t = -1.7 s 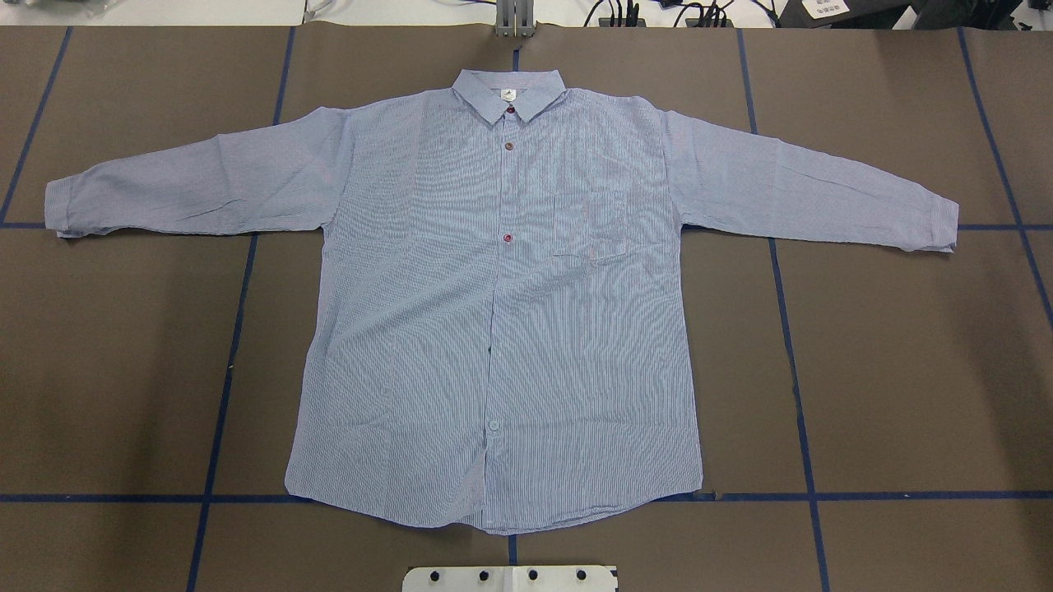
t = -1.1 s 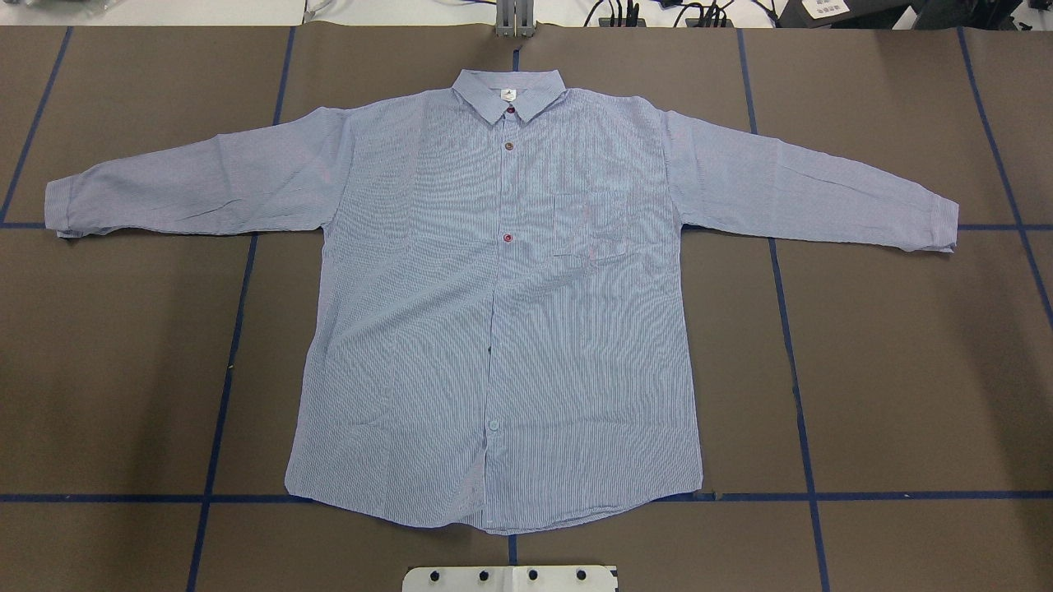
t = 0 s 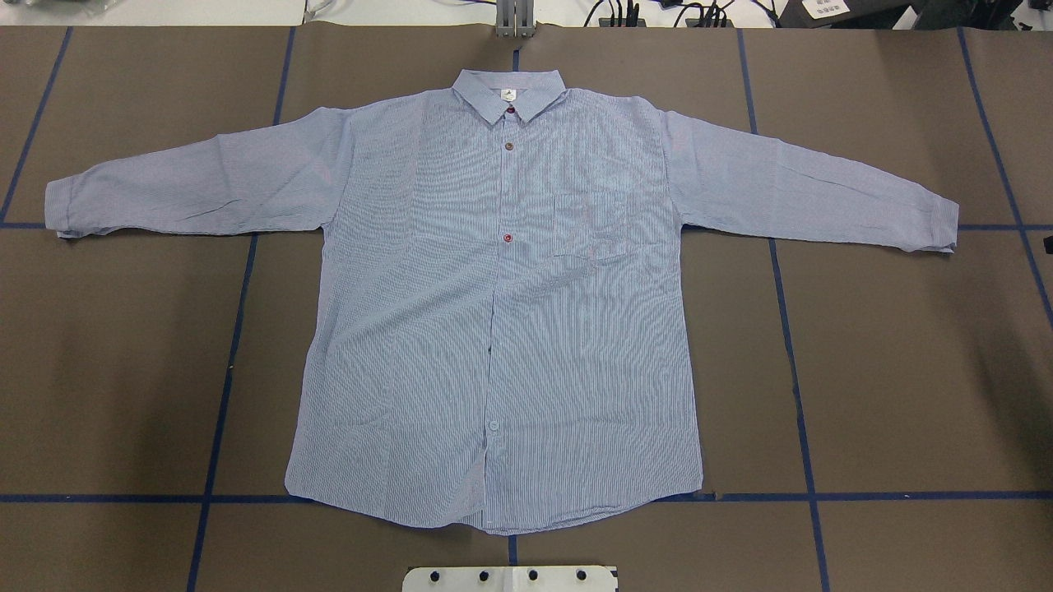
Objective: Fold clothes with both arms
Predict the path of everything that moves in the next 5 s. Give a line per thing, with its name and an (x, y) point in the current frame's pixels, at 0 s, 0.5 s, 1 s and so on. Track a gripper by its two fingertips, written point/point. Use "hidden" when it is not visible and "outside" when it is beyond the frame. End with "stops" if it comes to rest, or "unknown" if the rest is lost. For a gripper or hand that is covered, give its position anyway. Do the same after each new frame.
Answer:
robot's right gripper: (1050, 248)/outside (967, 231)/(1019, 232) (928, 242)/(975, 241) (928, 237)/(964, 237) (940, 231)/(974, 234) (940, 232)/(975, 236) (933, 239)/(968, 242) stops

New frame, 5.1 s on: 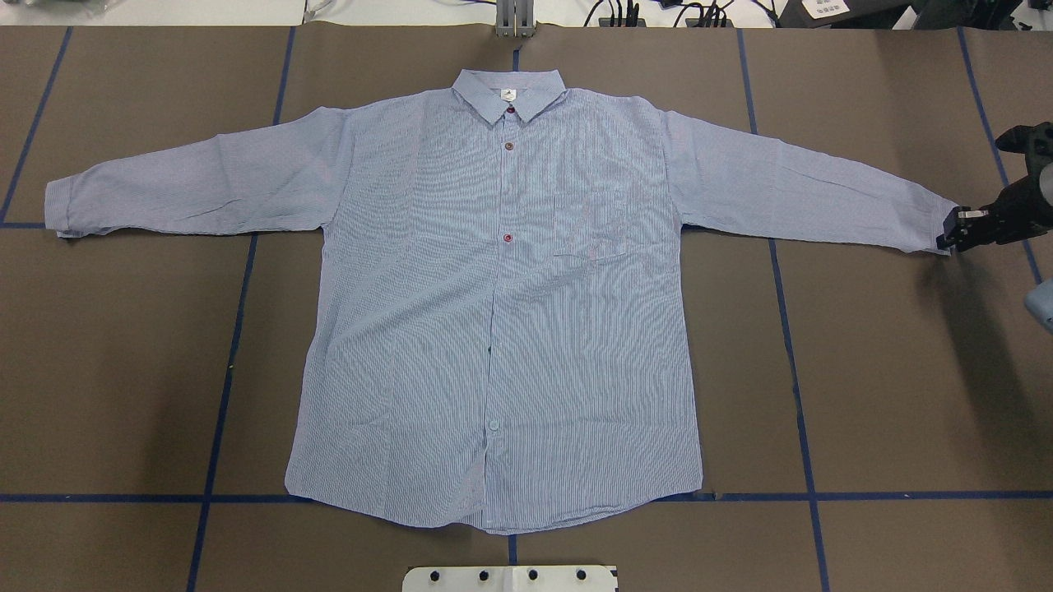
blue striped shirt: (500, 286) (499, 286) (498, 285) (497, 285) (484, 288) (471, 291) (465, 293) stops
robot's right gripper: (938, 243)/(960, 245) (948, 241)/(948, 241) (967, 205)/(968, 205) (940, 150)/(940, 150) (793, 99)/(794, 99) (608, 95)/(609, 95) (474, 89)/(475, 89) (437, 90)/(437, 90) (414, 138)/(414, 138) (414, 170)/(414, 170) (389, 179)/(403, 176)

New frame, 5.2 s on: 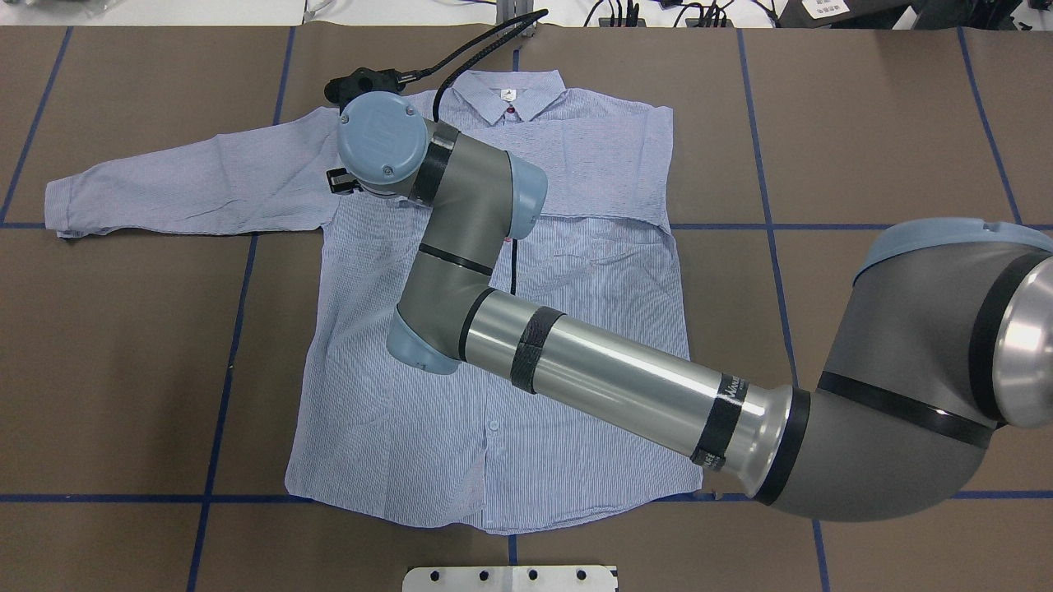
robot's left gripper: outside outside outside outside/(31, 161) (42, 193)/(83, 191) (50, 205)/(88, 203) (52, 204)/(89, 202) (52, 200)/(89, 199) (41, 198)/(79, 196) (35, 200)/(73, 198) (30, 204)/(68, 201)
robot's right gripper: (372, 183)/(406, 176) (328, 164)/(396, 160) (397, 140)/(471, 144) (581, 166)/(654, 169) (684, 158)/(760, 153) (702, 161)/(778, 154) (701, 164)/(776, 157) (695, 172)/(770, 164) (692, 176)/(767, 168) stops

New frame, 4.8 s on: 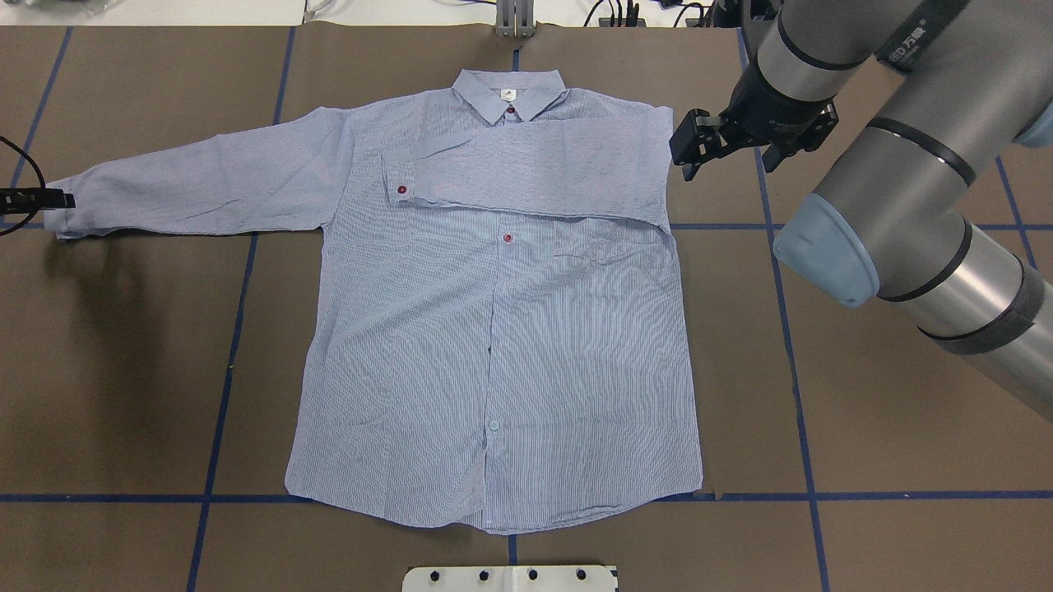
robot's left gripper: (33, 203)/(71, 200) (29, 202)/(64, 199) (34, 201)/(63, 198) (37, 201)/(61, 199) (39, 200)/(61, 198) (40, 200)/(60, 199) (44, 200)/(59, 198) (51, 200)/(54, 199) (55, 198)/(56, 198) (82, 177)/(83, 177) (113, 160)/(113, 160)

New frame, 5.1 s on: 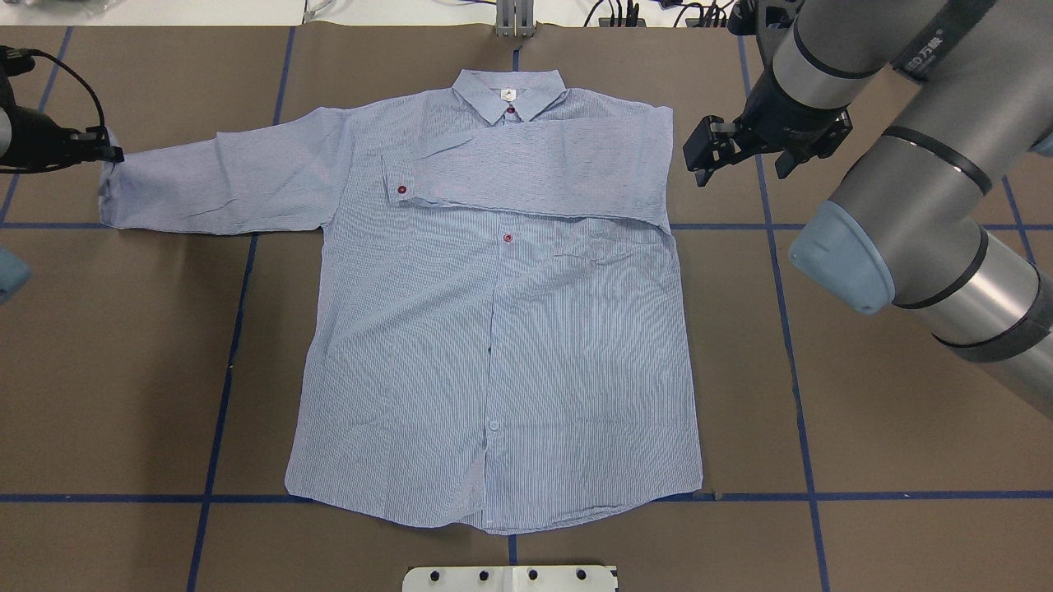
blue striped shirt: (469, 296) (476, 298) (483, 300) (491, 301) (496, 304) stops
robot's left gripper: (117, 156)/(118, 156) (177, 119)/(178, 118) (294, 95)/(295, 95) (410, 80)/(410, 80) (486, 74)/(487, 74) (508, 94)/(509, 94) (548, 153)/(549, 153) (572, 182)/(572, 181) (585, 207)/(586, 206) (576, 228)/(595, 206) (490, 249)/(535, 212)
robot's right gripper: (701, 180)/(775, 173) (725, 185)/(799, 178) (771, 200)/(847, 195) (782, 200)/(858, 196) (786, 195)/(862, 192) (790, 193)/(866, 190) (790, 194)/(866, 192) (789, 194)/(865, 192) (789, 195)/(865, 193) (779, 219)/(853, 218) (748, 241)/(821, 240)

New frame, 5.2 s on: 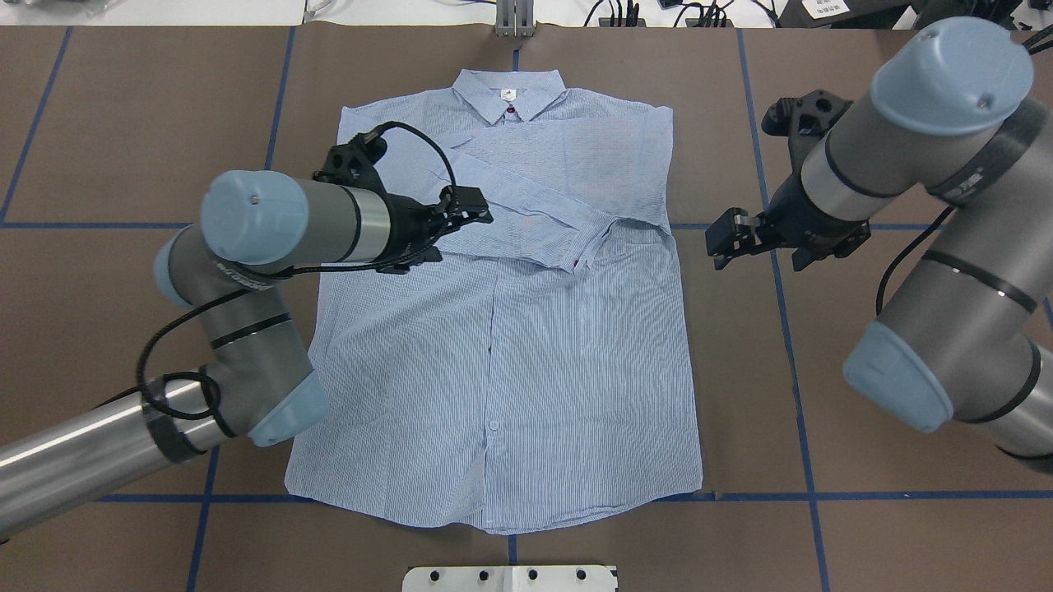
robot's left gripper: (447, 251)/(493, 216) (359, 240)/(412, 209) (344, 231)/(397, 199) stops
robot's right gripper: (722, 262)/(794, 262) (660, 360)/(732, 360) (663, 438)/(730, 441) (674, 458)/(739, 460) (671, 473)/(730, 476) (662, 476)/(715, 479) (663, 474)/(712, 477) (667, 472)/(710, 475) (672, 473)/(708, 476) (675, 474)/(710, 477) (680, 471)/(708, 474)

